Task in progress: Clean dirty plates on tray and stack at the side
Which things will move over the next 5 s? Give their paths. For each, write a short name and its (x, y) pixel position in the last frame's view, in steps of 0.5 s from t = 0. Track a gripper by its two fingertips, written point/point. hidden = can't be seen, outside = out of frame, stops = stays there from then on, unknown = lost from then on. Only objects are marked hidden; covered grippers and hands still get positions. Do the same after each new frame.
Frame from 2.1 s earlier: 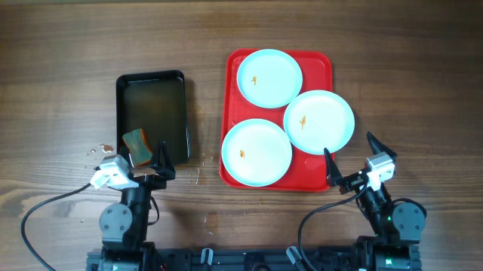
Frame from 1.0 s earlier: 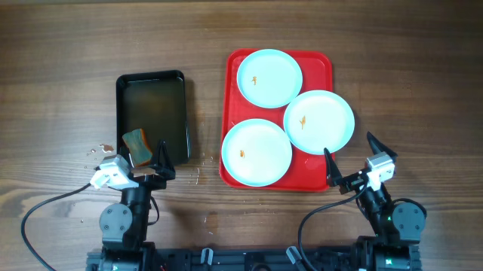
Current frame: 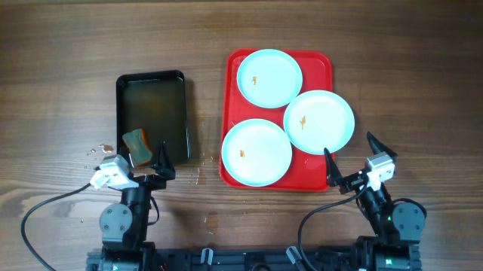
robot's left gripper: (128, 147)/(161, 141) (128, 147)/(161, 141) (128, 147)/(161, 141) (129, 147)/(162, 141) (142, 134)/(174, 142) (147, 135)/(180, 142) (160, 141)/(192, 134) (192, 159)/(217, 157) (134, 148)/(164, 133) (146, 144)/(156, 140) (142, 149)/(157, 143)
robot's right gripper: (326, 148)/(366, 133) (326, 148)/(366, 133) (326, 148)/(366, 133) (326, 148)/(365, 133) (310, 164)/(340, 139) (316, 162)/(341, 138) (311, 129)/(330, 129) (286, 158)/(300, 160) (284, 156)/(291, 158) stops

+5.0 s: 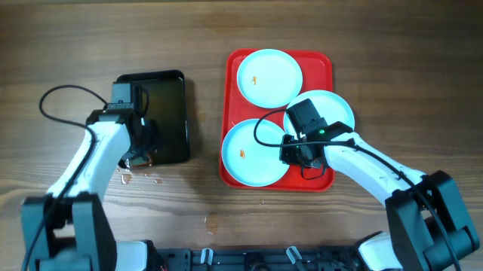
light blue plate: (257, 152) (257, 152) (257, 152) (257, 152) (256, 151) (255, 149) (255, 148) (258, 150) (270, 147) (278, 132) (271, 125)
green and orange sponge: (139, 151) (141, 150) (147, 144) (162, 136) (215, 129) (248, 143) (243, 143) (218, 135) (178, 130) (156, 134) (156, 133)
robot's left gripper: (142, 149)/(157, 143) (140, 153)/(142, 152) (150, 136)/(150, 136) (155, 128)/(156, 128) (238, 133)/(238, 133) (252, 145)/(252, 145) (246, 149)/(246, 149) (226, 138)/(226, 138) (160, 125)/(160, 125) (155, 132)/(156, 132) (156, 131)/(156, 131)
robot's right gripper: (285, 156)/(292, 157) (285, 156)/(292, 157) (285, 156)/(292, 157) (285, 156)/(292, 157) (286, 156)/(290, 157) (286, 156)/(286, 156) (287, 157)/(287, 157) (290, 163)/(290, 163) (298, 154)/(299, 154) (317, 126)/(317, 126) (295, 121)/(296, 121)

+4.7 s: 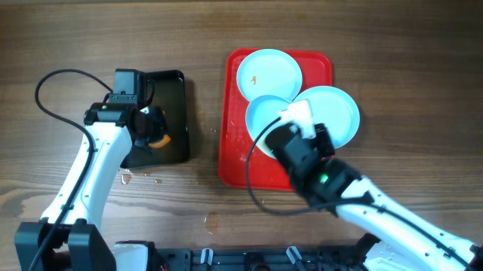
light blue plate: (273, 126) (270, 124) (271, 124) (272, 124) (272, 123) (282, 120) (327, 119) (373, 119) (400, 118) stops
light blue plate: (325, 117) (325, 117) (325, 117) (325, 117) (325, 117) (325, 117) (325, 117) (325, 117) (325, 117) (320, 122) (303, 137)
robot's right gripper: (307, 122)/(307, 122) (298, 120)/(298, 119) (299, 119)/(299, 119) (299, 119)/(299, 119) (299, 118)/(299, 118) (293, 118)/(294, 118) (382, 118)/(382, 118) (428, 132)/(430, 138) (356, 117)/(371, 126) (357, 122)/(357, 122) (334, 149)/(334, 149)

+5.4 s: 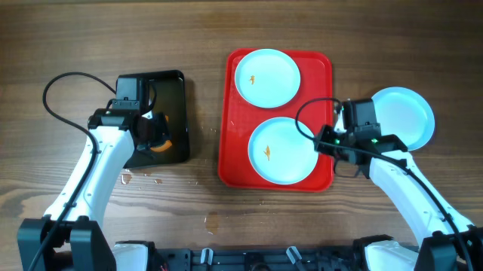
light blue plate: (283, 151) (283, 151) (285, 141) (285, 139) (285, 139) (284, 139) (284, 140) (284, 140) (283, 142) stops
green and orange sponge: (159, 134) (160, 133) (167, 131) (168, 136) (181, 124) (209, 112) (269, 125) (286, 139) hidden hidden (169, 122)
robot's left gripper: (158, 135)/(158, 135) (159, 135)/(159, 135) (167, 134)/(167, 134) (166, 137)/(166, 137) (160, 120)/(160, 120) (210, 109)/(210, 109) (273, 129)/(273, 129) (277, 141)/(277, 141) (252, 134)/(252, 134) (230, 126)/(230, 126) (168, 114)/(168, 114)
robot's right gripper: (315, 137)/(324, 140) (311, 142)/(316, 142) (319, 143)/(319, 143) (318, 143)/(319, 143) (318, 143)/(319, 143) (316, 142)/(318, 142) (316, 143)/(317, 143) (316, 144)/(316, 144) (313, 148)/(313, 148) (314, 149)/(314, 149) (316, 143)/(319, 144)

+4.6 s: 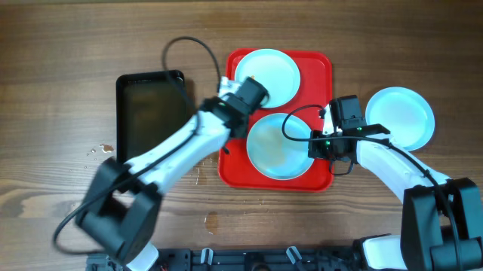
light blue plate: (281, 146) (285, 144) (297, 123) (302, 116) (294, 120) (292, 119) (292, 119) (292, 119) (289, 121) (288, 123) (304, 117)
green and orange sponge: hidden (169, 122) (169, 134) stops
robot's left gripper: (224, 121)/(224, 121) (164, 120)/(164, 120) (165, 133)/(166, 133) stops
robot's right gripper: (314, 149)/(314, 149) (318, 143)/(318, 143) (334, 121)/(334, 121) (333, 115)/(334, 115) (317, 117)/(317, 117) (311, 113)/(311, 113) (311, 113)/(311, 113) (310, 113)/(311, 113) (310, 113)/(311, 113) (311, 115)/(311, 115) (323, 112)/(323, 112)

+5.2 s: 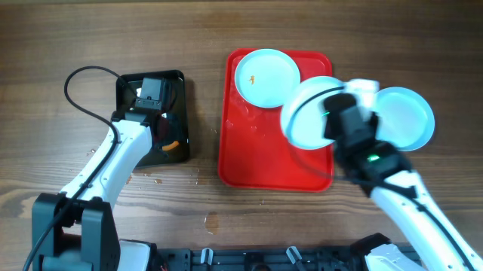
light blue plate: (315, 112) (358, 115) (401, 117) stops
light blue plate: (267, 78) (267, 78) (267, 78) (267, 78) (266, 89) (267, 131) (269, 134) stops
green and orange sponge: (169, 135) (169, 135) (170, 135) (173, 126) (172, 134) (172, 134) (172, 134) (173, 138) (175, 130) (172, 135) (174, 118)
robot's left gripper: (166, 135)/(166, 135) (166, 135)/(166, 135) (167, 135)/(167, 135) (169, 127)/(169, 127) (170, 133)/(170, 133) (170, 133)/(170, 133) (170, 133)/(170, 133) (171, 137)/(171, 137) (173, 132)/(173, 132) (167, 133)/(168, 133) (187, 115)/(187, 115)
robot's right gripper: (354, 110)/(355, 110) (434, 140)/(435, 141) (353, 100)/(364, 104) (289, 82)/(303, 78) (292, 94)/(293, 94) (300, 137)/(303, 137) (297, 127)/(306, 126) (300, 142)/(307, 144) (300, 134)/(305, 134) (297, 135)/(309, 134) (302, 131)/(303, 131)

